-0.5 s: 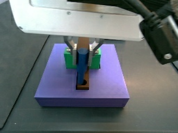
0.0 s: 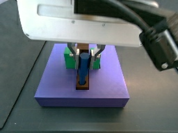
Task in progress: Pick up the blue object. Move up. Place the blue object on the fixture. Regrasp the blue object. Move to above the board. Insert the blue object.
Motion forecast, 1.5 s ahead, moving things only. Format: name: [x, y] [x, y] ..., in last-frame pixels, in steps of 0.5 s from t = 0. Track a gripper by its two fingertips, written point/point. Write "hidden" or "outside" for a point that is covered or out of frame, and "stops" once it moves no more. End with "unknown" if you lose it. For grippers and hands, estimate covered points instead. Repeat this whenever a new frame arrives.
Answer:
blue hexagonal peg: [83, 69] [83, 73] [83, 74] [85, 76]
gripper: [91, 67]/[75, 66] [91, 72]/[76, 71] [91, 73]/[75, 72] [93, 75]/[78, 74]

